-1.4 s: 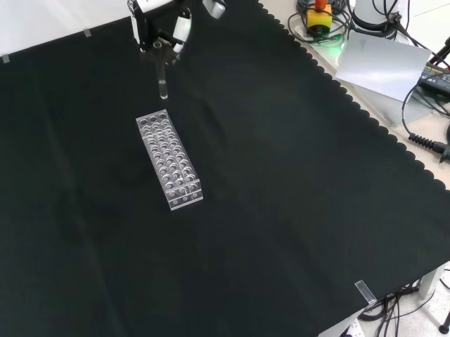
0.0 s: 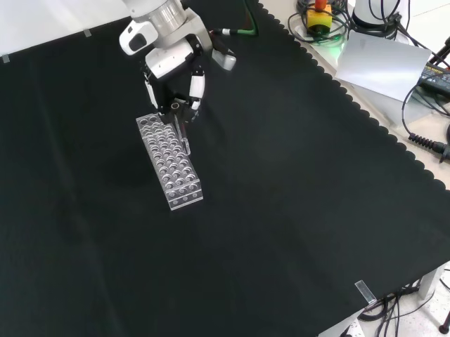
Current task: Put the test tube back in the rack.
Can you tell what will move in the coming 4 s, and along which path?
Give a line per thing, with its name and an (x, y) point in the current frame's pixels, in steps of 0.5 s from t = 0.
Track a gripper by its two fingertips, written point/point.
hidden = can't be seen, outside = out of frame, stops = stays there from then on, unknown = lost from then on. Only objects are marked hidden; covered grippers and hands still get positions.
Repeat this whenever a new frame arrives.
clear glass test tube: (181, 131) (176, 135) (174, 138) (178, 141) (180, 145) (183, 149) (187, 154) (193, 161) (195, 161)
robot gripper: (173, 124)/(185, 119) (167, 128)/(179, 123) (164, 131)/(176, 127) (168, 134)/(180, 130) (172, 139)/(184, 134) (176, 144)/(188, 139) (179, 149)/(191, 144) (186, 157)/(198, 151) (188, 159)/(202, 153)

